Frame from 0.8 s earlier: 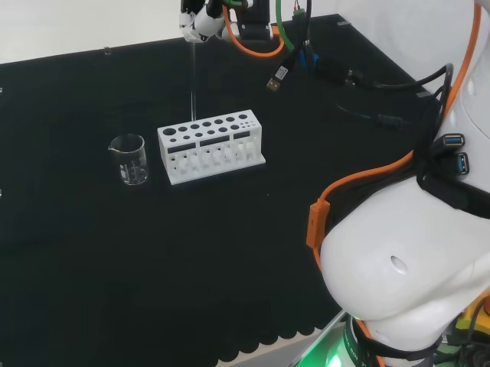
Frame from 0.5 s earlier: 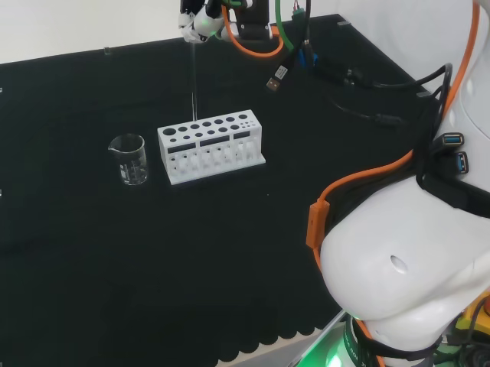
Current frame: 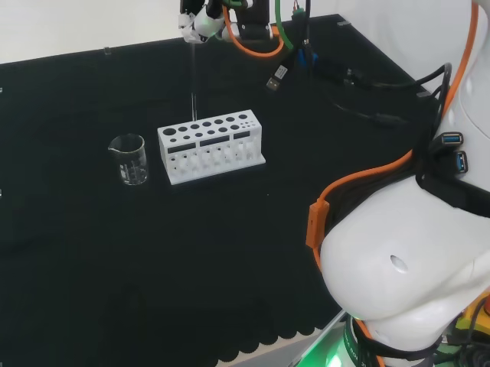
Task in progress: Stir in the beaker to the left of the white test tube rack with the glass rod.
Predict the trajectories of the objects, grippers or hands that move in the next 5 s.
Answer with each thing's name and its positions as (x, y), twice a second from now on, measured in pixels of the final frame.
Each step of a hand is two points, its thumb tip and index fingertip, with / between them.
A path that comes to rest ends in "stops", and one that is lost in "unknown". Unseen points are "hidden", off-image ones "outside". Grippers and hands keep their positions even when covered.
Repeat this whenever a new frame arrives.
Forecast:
glass rod: (194, 77) (174, 78) (153, 79) (136, 83) (130, 88) (119, 96) (119, 106) (126, 117) (120, 128) (114, 128) (126, 121)
robot hand: (195, 39)/(186, 33) (173, 39)/(164, 32) (151, 38)/(143, 31) (133, 42)/(124, 34) (123, 48)/(114, 41) (113, 56)/(104, 48) (114, 67)/(105, 59) (120, 78)/(111, 71) (116, 89)/(107, 82) (109, 89)/(100, 82) (123, 82)/(113, 76)

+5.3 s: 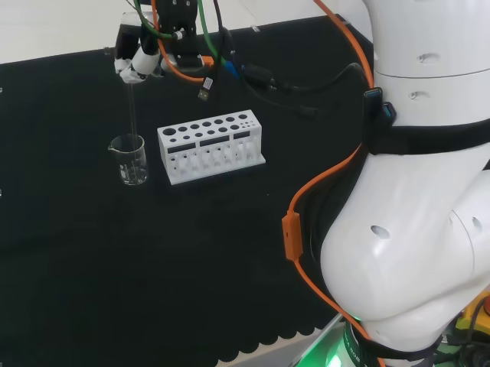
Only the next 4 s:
glass rod: (132, 118) (137, 123) (128, 129) (118, 132) (122, 131) (132, 126) (132, 128) (119, 131) (116, 131)
robot hand: (131, 79)/(122, 72) (137, 84)/(128, 77) (123, 90)/(114, 83) (112, 93)/(103, 86) (117, 91)/(108, 84) (128, 87)/(119, 80) (127, 89)/(118, 82) (113, 93)/(104, 85) (108, 93)/(99, 85)

